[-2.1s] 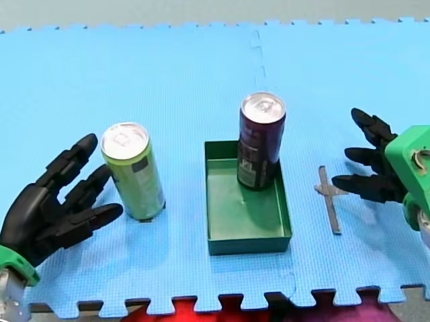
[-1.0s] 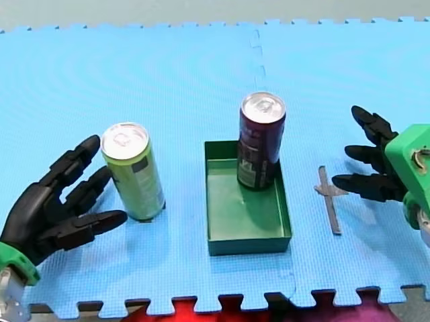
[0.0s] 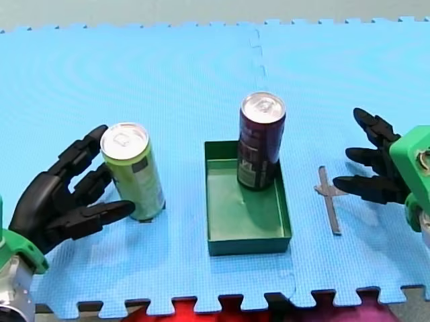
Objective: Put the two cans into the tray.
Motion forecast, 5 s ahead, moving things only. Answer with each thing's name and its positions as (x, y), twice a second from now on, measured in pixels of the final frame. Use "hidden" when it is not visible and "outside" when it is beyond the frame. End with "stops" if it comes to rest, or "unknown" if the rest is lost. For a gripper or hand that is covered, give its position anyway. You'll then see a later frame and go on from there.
robot's left hand: (117, 175) (119, 172) (122, 170) (125, 170) (129, 169) (132, 167) (136, 166) (139, 165) (141, 164) (143, 164) (154, 173)
robot's right hand: (338, 164) (339, 164) (340, 163) (340, 163) (341, 163) (342, 164) (343, 164) (344, 164) stops

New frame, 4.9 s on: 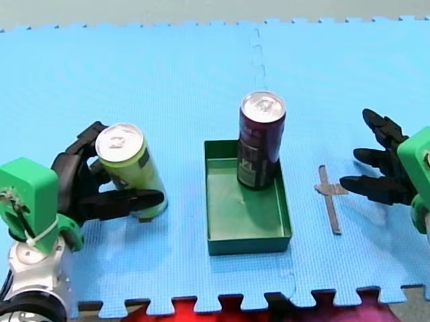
green drink can: (132, 170) (130, 168) (128, 162) (139, 140) (152, 131) (167, 126) (190, 130) (199, 141) (208, 148) (213, 156) (224, 163)
robot's left hand: (155, 176) (155, 173) (154, 165) (167, 145) (179, 142) (196, 141) (217, 147) (228, 158) (235, 164) (239, 165) (243, 171)

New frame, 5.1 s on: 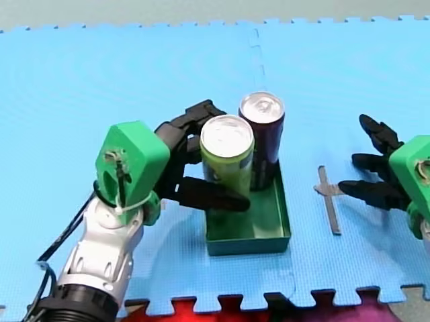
green drink can: (227, 164) (234, 172) (238, 179) (238, 180) (236, 171) (230, 171) (234, 174) (231, 180) (231, 182) (232, 182) (232, 188)
robot's left hand: (247, 176) (253, 187) (255, 195) (254, 193) (257, 183) (257, 176) (260, 184) (255, 193) (253, 194) (251, 193) (253, 200)

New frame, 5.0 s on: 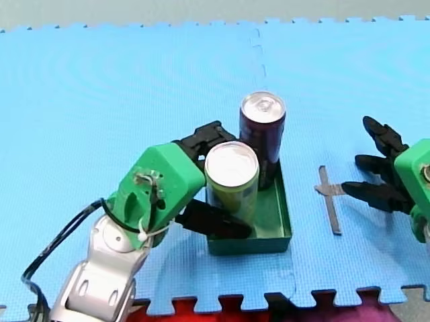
green drink can: (232, 187) (232, 197) (234, 201) (234, 202) (234, 201) (235, 198) (236, 197) (231, 198) stops
robot's left hand: (253, 199) (252, 211) (252, 215) (252, 215) (252, 214) (250, 210) (248, 205) (242, 199) (221, 212) (214, 213) (193, 209)

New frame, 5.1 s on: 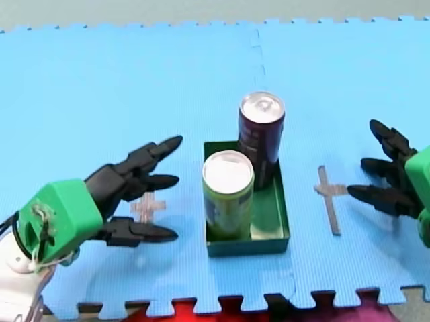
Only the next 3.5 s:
robot's left hand: (175, 203) (160, 202) (168, 199) (159, 192) (153, 194) (152, 202) (155, 207) (155, 208)
robot's right hand: (352, 174) (352, 174) (351, 174) (341, 167) (341, 160) (342, 172) (339, 184) (334, 187)

